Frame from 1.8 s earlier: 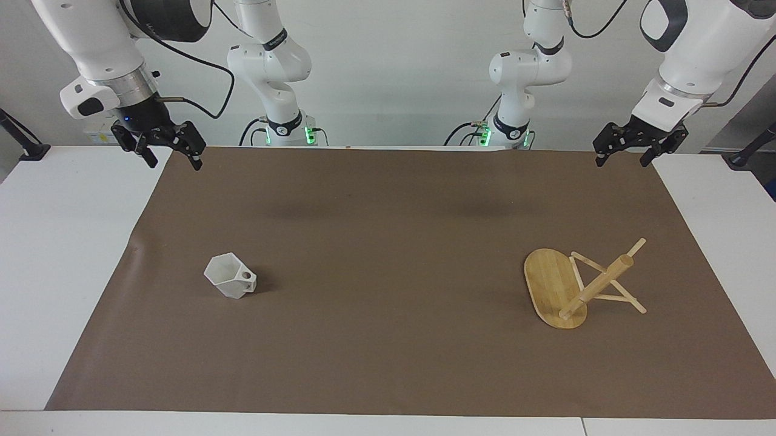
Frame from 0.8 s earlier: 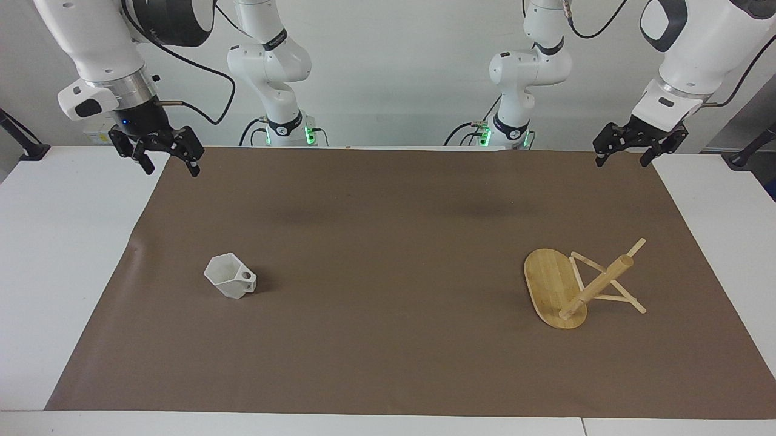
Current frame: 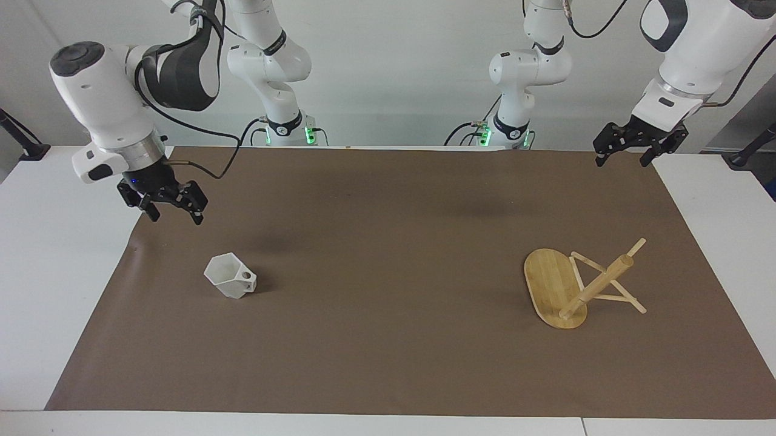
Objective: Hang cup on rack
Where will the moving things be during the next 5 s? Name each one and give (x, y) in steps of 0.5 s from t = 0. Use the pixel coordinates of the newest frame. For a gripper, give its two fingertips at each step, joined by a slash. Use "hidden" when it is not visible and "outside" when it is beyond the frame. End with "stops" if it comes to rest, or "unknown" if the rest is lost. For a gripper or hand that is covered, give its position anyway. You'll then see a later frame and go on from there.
white hexagonal cup: (230, 276) (230, 276) (230, 276) (229, 275) (230, 273) (251, 262) (294, 244) (396, 213) (459, 193) stops
robot's right gripper: (158, 219)/(198, 221) (170, 257)/(207, 260) (192, 269)/(226, 273) (205, 272)/(218, 273) (213, 271)/(215, 271) (211, 261)/(212, 261) (270, 246)/(271, 245) (382, 219)/(383, 218) (440, 198)/(441, 197) stops

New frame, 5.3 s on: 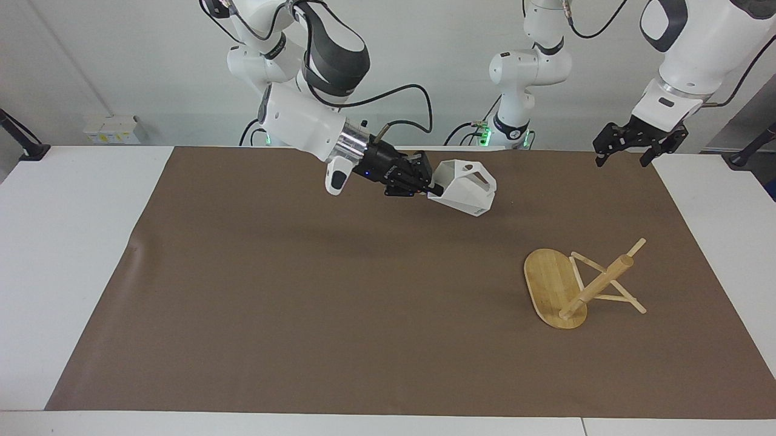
robot's left gripper: (601, 162)/(643, 162) (601, 162)/(643, 162) (601, 162)/(643, 162) (601, 162)/(643, 162) (601, 162)/(643, 162) (597, 156)/(638, 156) (597, 158)/(640, 175) (568, 155)/(598, 186) (540, 166)/(557, 201) (502, 180)/(516, 214) (490, 178)/(504, 212)

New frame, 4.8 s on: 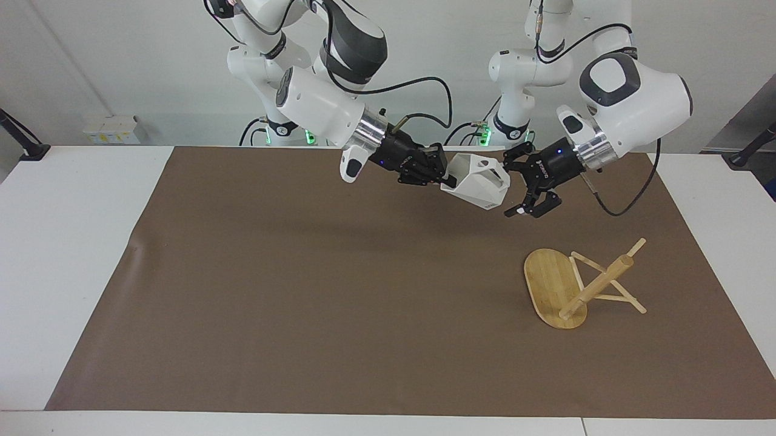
white hexagonal cup: (475, 180) (475, 181) (474, 183) (473, 184) (470, 187) (469, 188) (468, 189) (467, 192) (463, 200) (466, 202) (481, 220)
robot's left gripper: (492, 178)/(506, 213) (487, 178)/(503, 213) (477, 179)/(494, 214) (475, 183)/(489, 212) (474, 184)/(488, 212) (474, 184)/(488, 213) (474, 184)/(488, 213) (474, 184)/(488, 213) (474, 184)/(488, 212) (476, 186)/(491, 214) (488, 202)/(506, 228)
robot's right gripper: (454, 185)/(455, 184) (453, 185)/(454, 184) (453, 186)/(454, 185) (451, 188)/(452, 187) (446, 191)/(454, 187) (430, 194)/(460, 177) (423, 198)/(455, 180) (389, 209)/(423, 188) (339, 222)/(376, 205) (331, 217)/(369, 201) (331, 218)/(369, 202)

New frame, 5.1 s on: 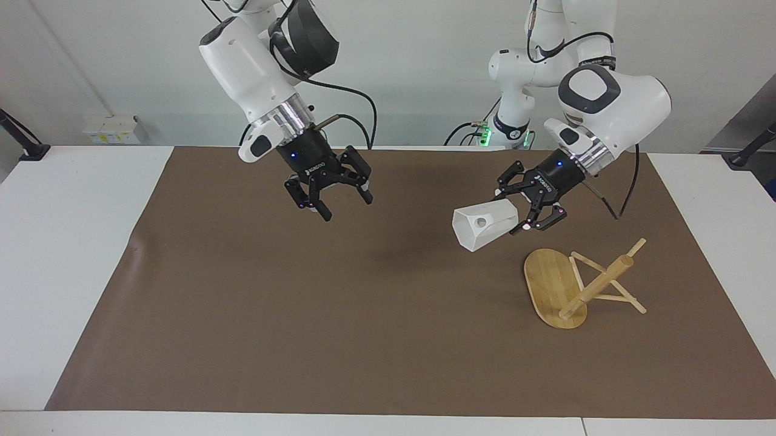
white hexagonal cup: (484, 224) (508, 234) (526, 241) (538, 249) (552, 255) (574, 261) (581, 264) (582, 267) (579, 286) stops
robot's left gripper: (491, 207)/(511, 232) (510, 218)/(538, 235) (524, 223)/(554, 237) (533, 232)/(564, 244) (542, 238)/(574, 248) (559, 243)/(592, 252) (561, 246)/(592, 254) (562, 245)/(596, 253) (569, 243)/(608, 253) (588, 235)/(628, 248) (629, 209)/(670, 224)
robot's right gripper: (331, 218)/(369, 202) (330, 218)/(368, 202) (320, 205)/(362, 193) (257, 171)/(301, 170) (202, 158)/(243, 165) (190, 160)/(230, 167) (160, 165)/(202, 169) stops

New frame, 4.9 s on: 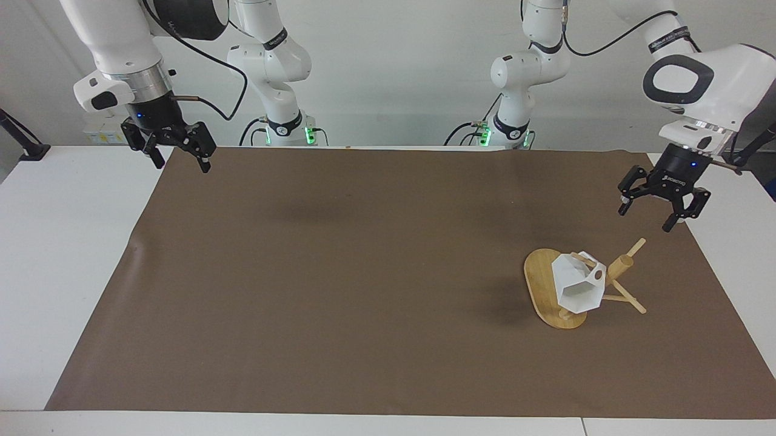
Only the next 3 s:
robot's left gripper: (625, 213)/(666, 228) (626, 183)/(669, 191) (611, 162)/(652, 165) (603, 161)/(645, 166) (625, 161)/(666, 163) (620, 155)/(662, 158) (619, 155)/(662, 156)

